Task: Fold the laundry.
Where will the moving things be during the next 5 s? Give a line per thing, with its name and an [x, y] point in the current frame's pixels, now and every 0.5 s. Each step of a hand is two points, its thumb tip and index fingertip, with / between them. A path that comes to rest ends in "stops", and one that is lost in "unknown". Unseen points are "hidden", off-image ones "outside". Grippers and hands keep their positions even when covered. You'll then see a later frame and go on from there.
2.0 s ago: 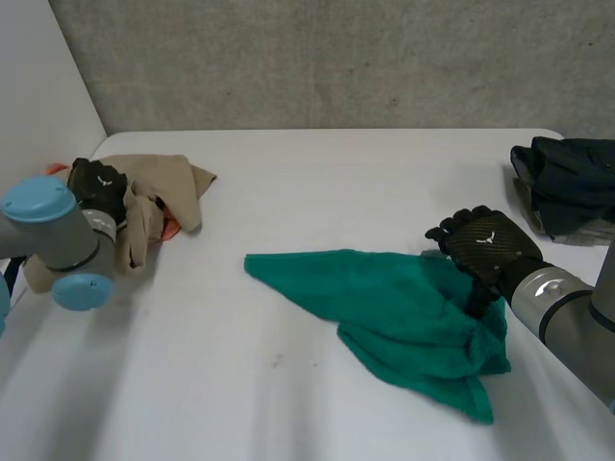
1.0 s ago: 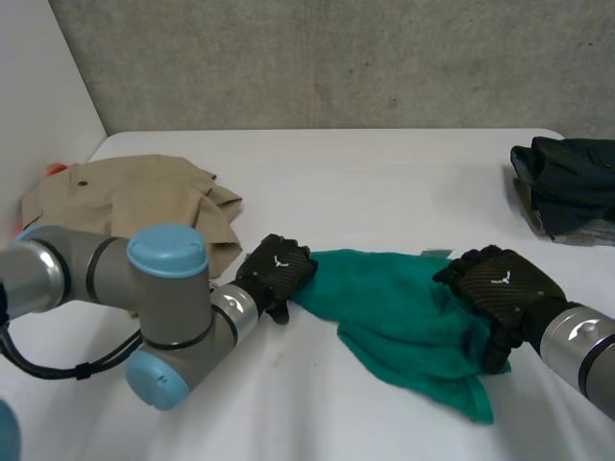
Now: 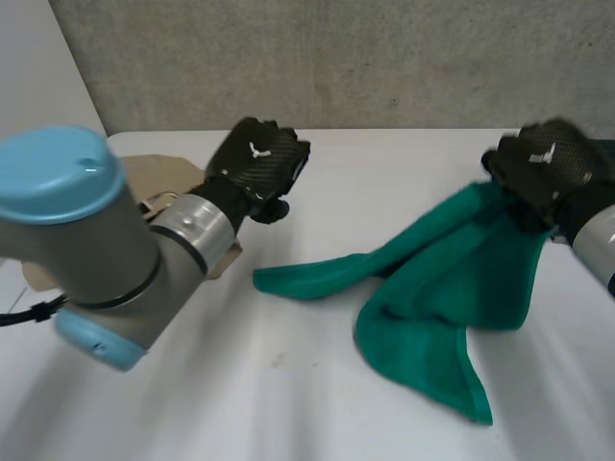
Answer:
green towel: [437, 297] [429, 308] [421, 302] [413, 296] [394, 291] [361, 285] [334, 284] [325, 292] [324, 284] [319, 265] [315, 246]
left robot hand: [283, 208]/[298, 173] [288, 297]/[320, 225] [309, 315]/[335, 235] [330, 333]/[350, 246] [332, 341]/[349, 257] [309, 338]/[329, 266] [296, 324]/[321, 259] [309, 285]/[344, 216] [306, 270]/[330, 229] [290, 243]/[307, 201] [275, 215]/[284, 174]
right robot hand: [519, 221]/[490, 178] [491, 247]/[462, 209] [475, 228]/[445, 189] [459, 209]/[428, 169] [447, 212]/[416, 171] [440, 241]/[413, 199] [433, 270]/[408, 227] [430, 290]/[400, 245] [434, 282]/[406, 237] [442, 255]/[416, 217] [449, 227]/[427, 197]

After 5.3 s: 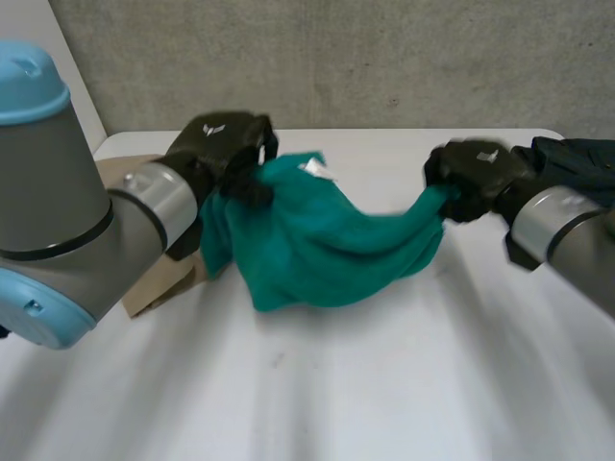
green towel: [312, 235] [338, 309] [334, 306] [333, 261] [317, 182] [300, 182] [309, 267] [318, 269] [324, 248] [334, 212] [337, 141]
left robot hand: [266, 200]/[271, 158] [296, 291]/[307, 251] [322, 288]/[342, 236] [321, 231]/[337, 189] [292, 160]/[299, 125] [277, 204]/[291, 158] [270, 297]/[296, 217] [291, 278]/[317, 227] [307, 234]/[330, 196] [307, 190]/[320, 155] [245, 138]/[247, 106]
right robot hand: [454, 212]/[432, 185] [448, 268]/[422, 235] [436, 302]/[406, 263] [448, 267]/[421, 231] [445, 182]/[425, 153] [401, 200]/[376, 156] [405, 314]/[367, 238] [453, 311]/[418, 229] [412, 297]/[394, 230] [390, 237]/[378, 197] [454, 135]/[448, 108]

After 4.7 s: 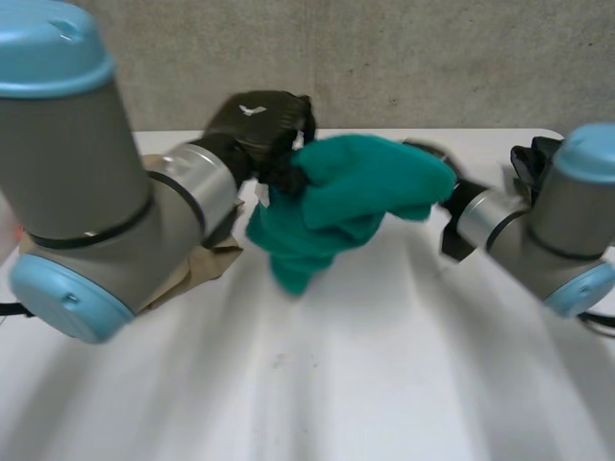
green towel: [341, 200] [335, 115] [331, 76] [326, 211] [325, 271] [346, 255] [383, 224] [381, 158] [368, 95] [376, 233] [383, 269]
left robot hand: [302, 183]/[307, 149] [229, 108]/[233, 80] [194, 61]/[203, 37] [203, 189]/[222, 148] [217, 248]/[242, 201] [198, 229]/[220, 195] [164, 171]/[178, 137] [171, 108]/[183, 82] [145, 81]/[159, 58] [159, 245]/[185, 204] [200, 252]/[221, 217]
right robot hand: [425, 195]/[403, 163] [477, 103]/[471, 77] [524, 53]/[517, 29] [493, 208]/[478, 182] [484, 277]/[466, 249] [533, 228]/[519, 196] [602, 147]/[589, 112] [579, 113]/[560, 86] [586, 81]/[572, 57] [600, 247]/[569, 215] [569, 260]/[545, 229]

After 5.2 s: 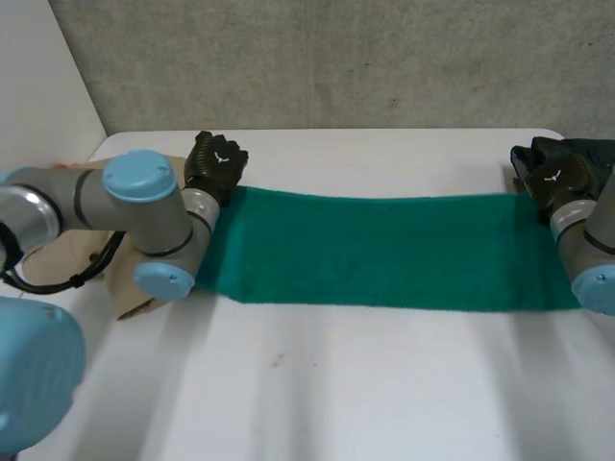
green towel: [386, 251] [389, 262] [389, 262] [388, 262] [386, 262] [385, 262] [380, 263] [368, 265] [356, 267] [345, 274] [337, 283]
left robot hand: [227, 201]/[239, 176] [238, 207]/[263, 134] [231, 232]/[253, 150] [224, 222]/[243, 144] [218, 209]/[234, 136] [217, 218]/[232, 144] [215, 223]/[229, 147] [213, 224]/[226, 143] [211, 224]/[223, 138] [220, 225]/[232, 134] [236, 225]/[249, 130]
right robot hand: [541, 212]/[528, 186] [535, 227]/[509, 152] [559, 292]/[534, 231] [563, 310]/[537, 251] [561, 314]/[534, 254] [560, 313]/[533, 254] [524, 314]/[493, 258] [436, 318]/[395, 269] [348, 323]/[298, 281] [321, 320]/[266, 273] [335, 313]/[279, 253]

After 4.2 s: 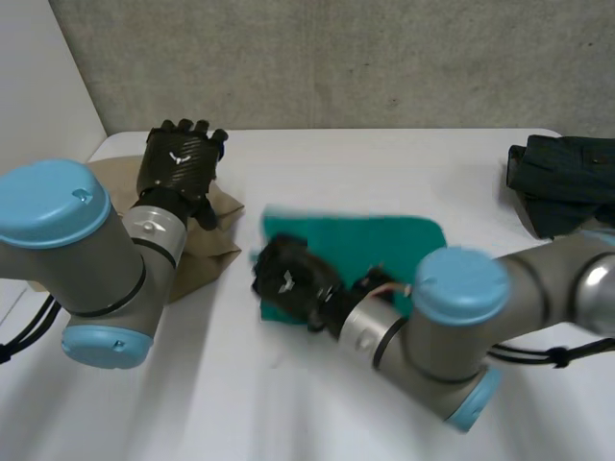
green towel: [351, 268] [342, 277] [333, 286] [328, 293] [330, 294] [329, 283] [326, 259] [383, 224] [528, 174] [583, 155] [581, 156]
left robot hand: [210, 225]/[222, 136] [226, 225]/[239, 132] [242, 225]/[255, 128] [268, 272]/[274, 180] [294, 308]/[304, 223] [302, 255]/[335, 164] [314, 253]/[355, 160] [321, 247]/[368, 152] [322, 235]/[370, 136] [331, 218]/[382, 109] [151, 222]/[185, 147]
right robot hand: [312, 325]/[258, 285] [326, 317]/[271, 265] [340, 310]/[284, 245] [360, 314]/[314, 242] [376, 331]/[341, 253] [373, 323]/[331, 244] [364, 288]/[331, 228] [358, 268]/[331, 219] outside outside [500, 213]/[467, 127]

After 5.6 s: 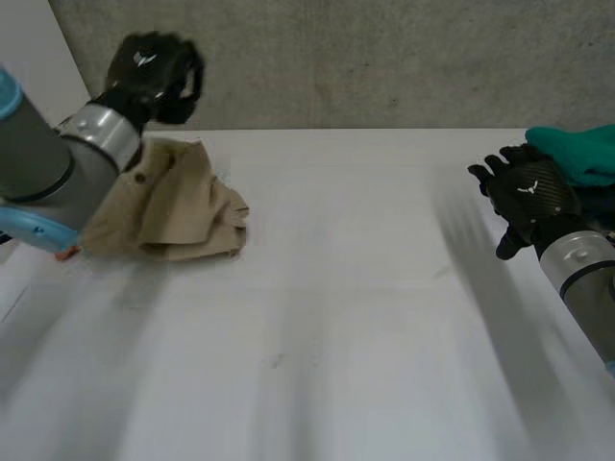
khaki shorts: [159, 204] [162, 217] [166, 224] [303, 235] [344, 256] [340, 257] [333, 251] [345, 252] [362, 254] [350, 260] [346, 258]
left robot hand: [180, 117]/[196, 94] [159, 178]/[177, 126] [151, 208]/[169, 165] [274, 189]/[288, 156] [271, 193]/[289, 110] [248, 201]/[265, 136] [229, 210]/[244, 180] [242, 240]/[253, 210] [261, 275]/[270, 237] [244, 266]/[275, 187] [253, 266]/[277, 226]
right robot hand: [503, 254]/[471, 169] [501, 264]/[468, 179] [498, 275]/[466, 191] [502, 276]/[470, 192] [489, 285]/[468, 198] [471, 254]/[453, 184] [452, 214]/[435, 164] [456, 229]/[439, 168] [466, 257]/[448, 177] [475, 333]/[441, 242] [460, 298]/[446, 241]

